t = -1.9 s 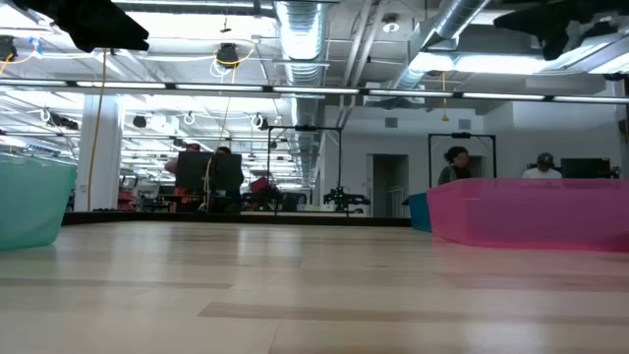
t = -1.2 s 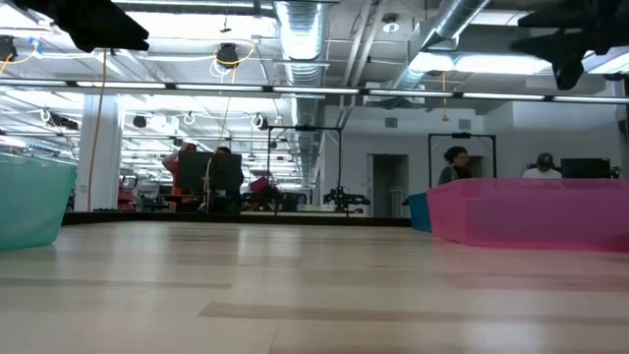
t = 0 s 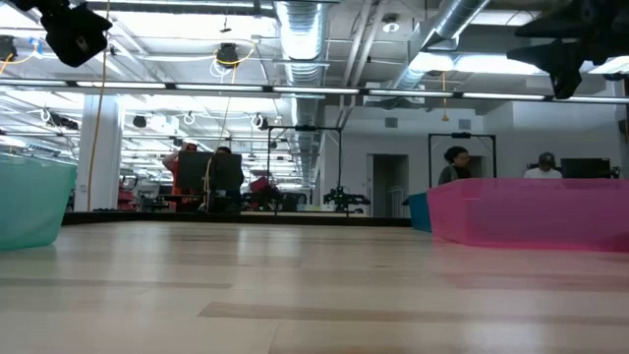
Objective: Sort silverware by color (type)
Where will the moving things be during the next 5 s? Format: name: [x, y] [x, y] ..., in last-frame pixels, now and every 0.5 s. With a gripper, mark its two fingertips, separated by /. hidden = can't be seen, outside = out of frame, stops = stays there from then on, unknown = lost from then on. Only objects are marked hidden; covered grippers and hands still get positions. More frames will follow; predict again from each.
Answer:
robot's left gripper: [108, 29]/outside [145, 15]/outside outside [147, 30]/[122, 1] [142, 35]/[113, 8] [124, 30]/[82, 2] [125, 34]/[84, 7] [132, 39]/[95, 13] [132, 39]/[95, 14] [132, 41]/[95, 15] [129, 63]/[92, 41]
robot's right gripper: [513, 32]/[507, 53] [515, 30]/[507, 51] [515, 35]/[508, 56] [506, 57]/[499, 77] [499, 78]/[492, 96] [517, 72]/[502, 92] stops

